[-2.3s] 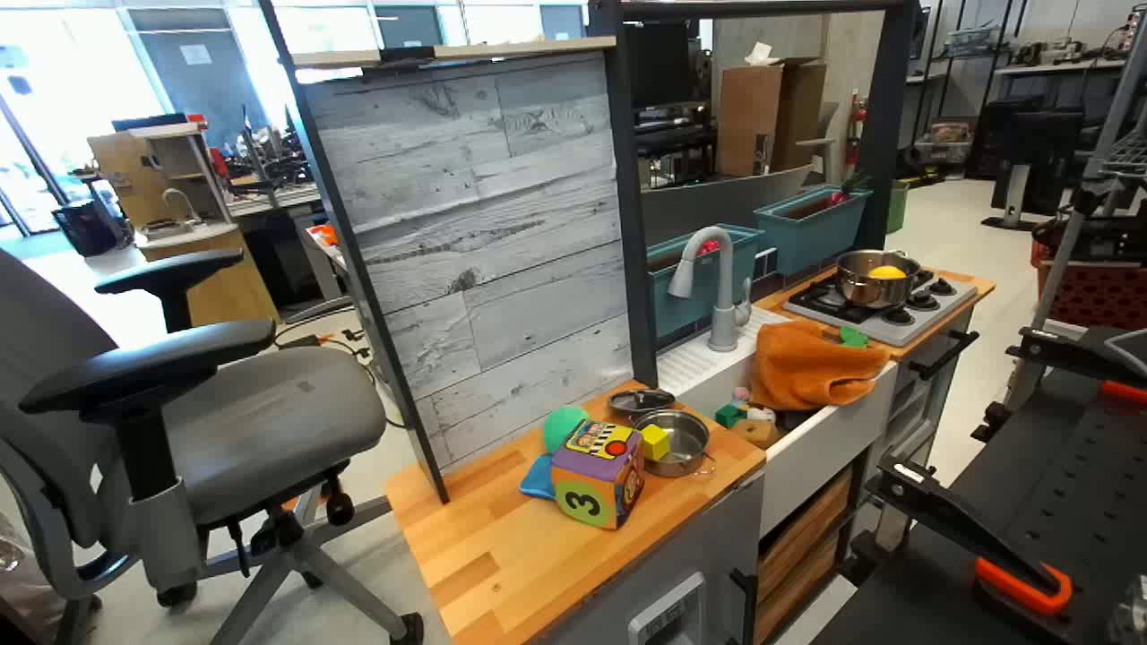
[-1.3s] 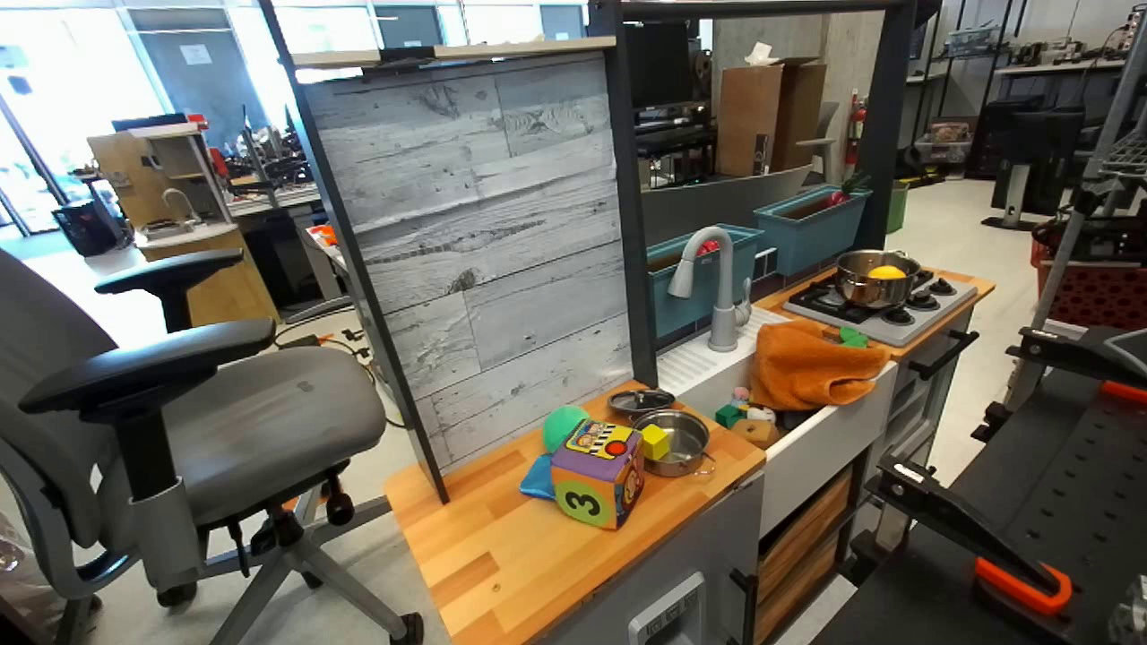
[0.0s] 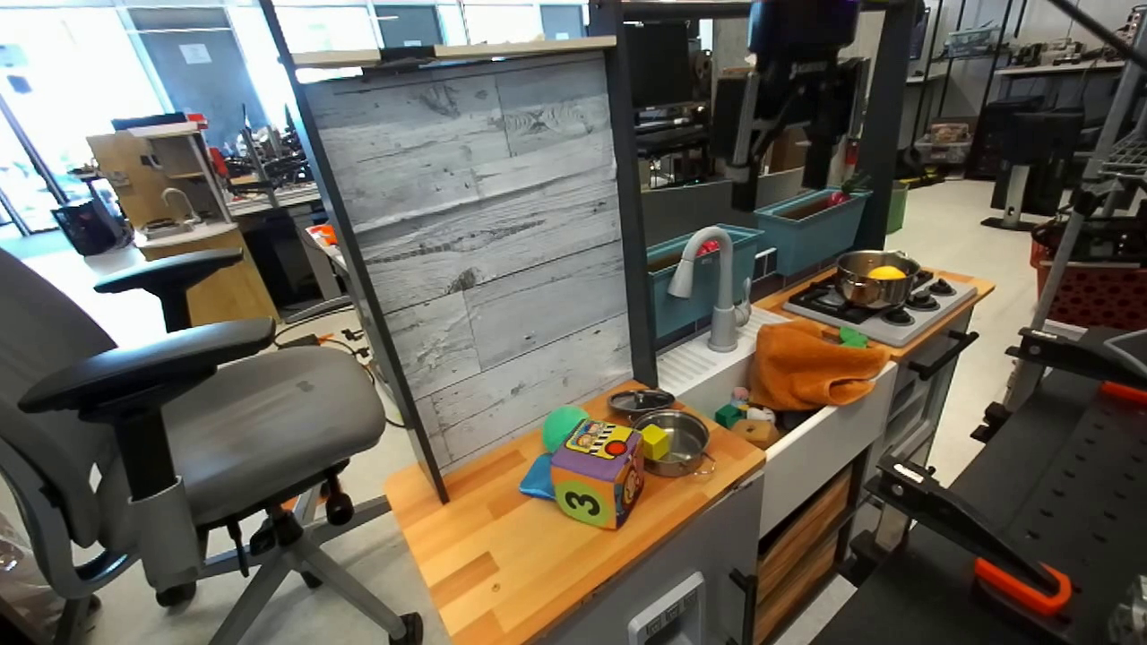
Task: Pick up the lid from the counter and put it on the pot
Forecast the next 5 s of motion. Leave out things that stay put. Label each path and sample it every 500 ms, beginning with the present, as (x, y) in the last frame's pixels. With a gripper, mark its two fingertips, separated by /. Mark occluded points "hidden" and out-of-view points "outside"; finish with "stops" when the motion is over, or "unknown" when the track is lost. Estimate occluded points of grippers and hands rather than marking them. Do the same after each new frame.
gripper: (812, 187)/(748, 208) (742, 247)/(675, 264) (699, 306)/(632, 315) (679, 332)/(616, 336) (695, 381)/(635, 389) (683, 399)/(635, 405) (665, 406)/(652, 408) (658, 407)/(657, 407) (660, 395)/(641, 399) (672, 370)/(620, 379) (679, 365)/(620, 376)

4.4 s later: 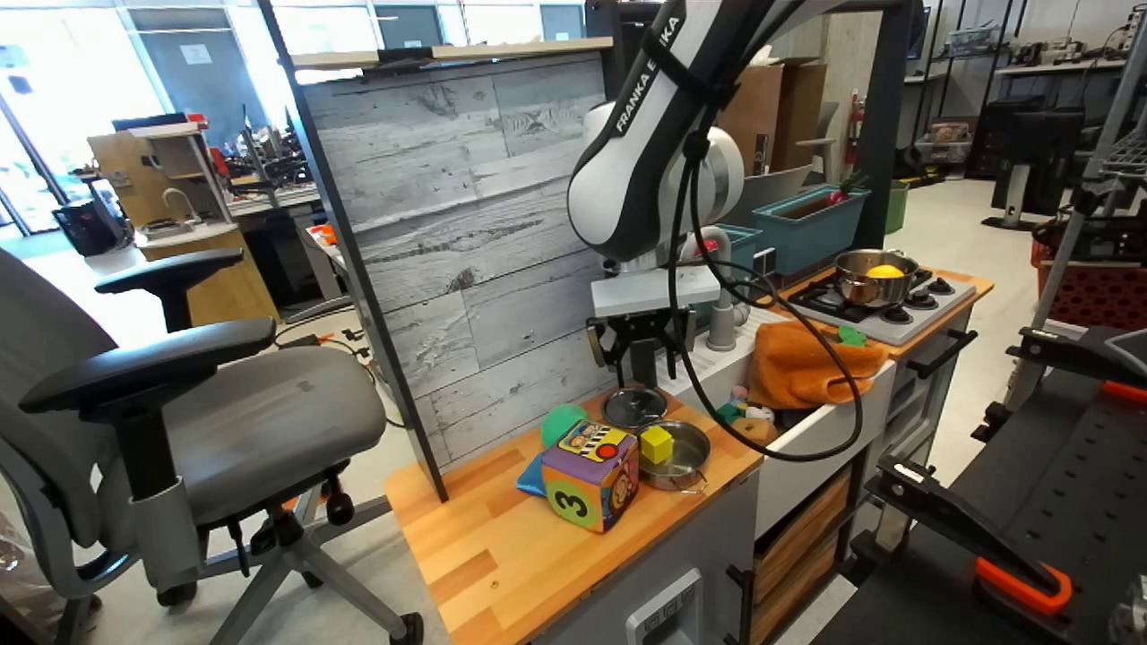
round pot lid: (634, 407) (634, 407) (634, 407) (634, 409) (637, 409) (646, 407) (650, 400) (669, 382) (694, 360) (712, 403) (707, 419)
gripper: (670, 374)/(624, 382) (679, 365)/(619, 375) (680, 376)/(621, 386) (678, 393)/(620, 401) (668, 401)/(630, 406) (658, 401)/(639, 404) (658, 399)/(645, 401) (659, 346)/(645, 349) (697, 341)/(682, 345) (720, 396)/(706, 403) (713, 414)/(699, 422)

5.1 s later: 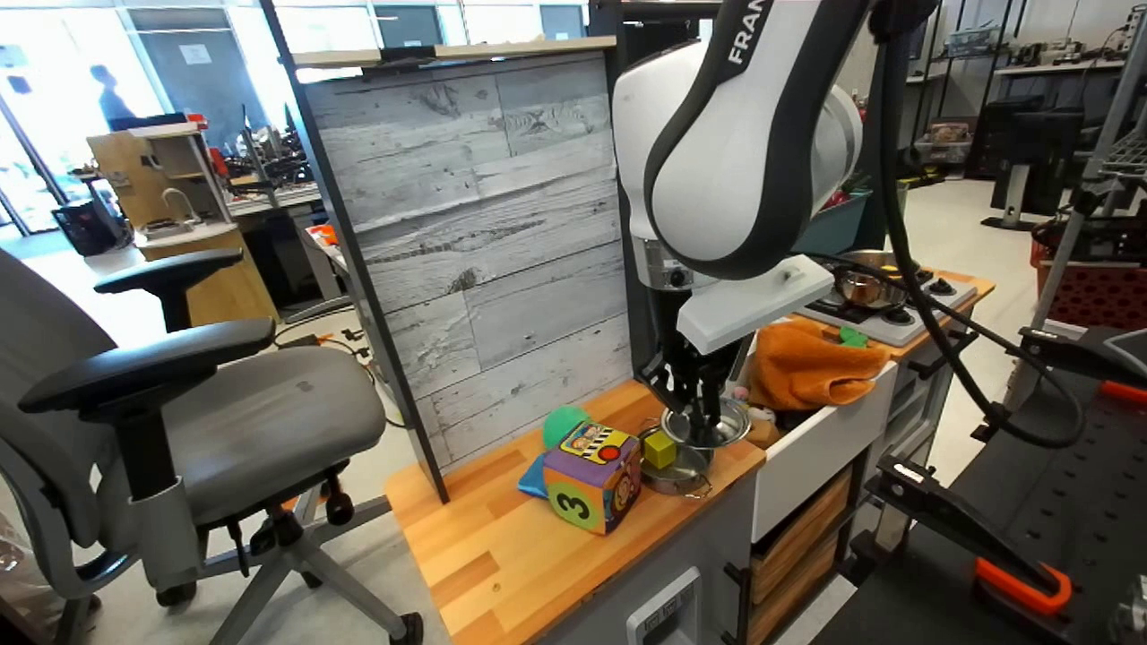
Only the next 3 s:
round pot lid: (706, 421) (695, 431) (684, 441) (674, 450) stops
gripper: (711, 413)/(698, 421) (683, 397)/(670, 404) (674, 411)/(662, 418) (669, 437)/(657, 445) (671, 440)/(658, 449) (673, 439)/(660, 448) (690, 421)/(650, 450)

